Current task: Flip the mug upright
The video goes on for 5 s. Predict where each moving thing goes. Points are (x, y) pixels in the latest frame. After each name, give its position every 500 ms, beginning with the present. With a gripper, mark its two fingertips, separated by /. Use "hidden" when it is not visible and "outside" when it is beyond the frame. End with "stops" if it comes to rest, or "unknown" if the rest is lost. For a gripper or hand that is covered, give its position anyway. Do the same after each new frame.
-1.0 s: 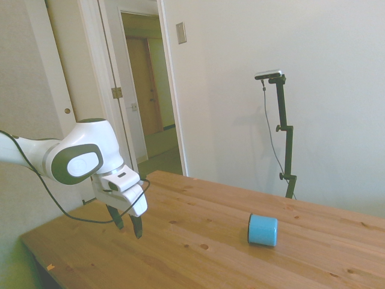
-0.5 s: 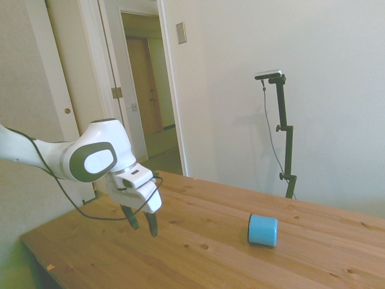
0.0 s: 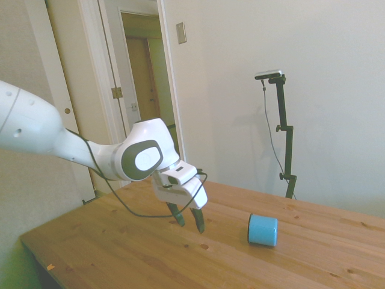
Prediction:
gripper: (201, 230)/(183, 224) (226, 217)/(208, 213) (253, 213)/(233, 214) (252, 208)/(234, 212) (251, 215)/(235, 220) (256, 214)/(242, 221) (267, 219)/(253, 225) (271, 216)/(258, 224) stops

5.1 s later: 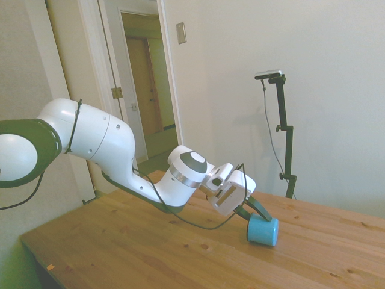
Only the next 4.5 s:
blue mug: (263, 230) (265, 225) (262, 221) (248, 213) (223, 197) (202, 200) (195, 208) (195, 212) stops
gripper: (269, 217)/(259, 223) (267, 220)/(264, 222) (264, 222)/(264, 222) (259, 205)/(259, 205) (233, 196)/(233, 196) (211, 201)/(211, 201) (204, 209)/(204, 209) (203, 214)/(203, 214) (202, 217)/(201, 217) (209, 210)/(202, 205)

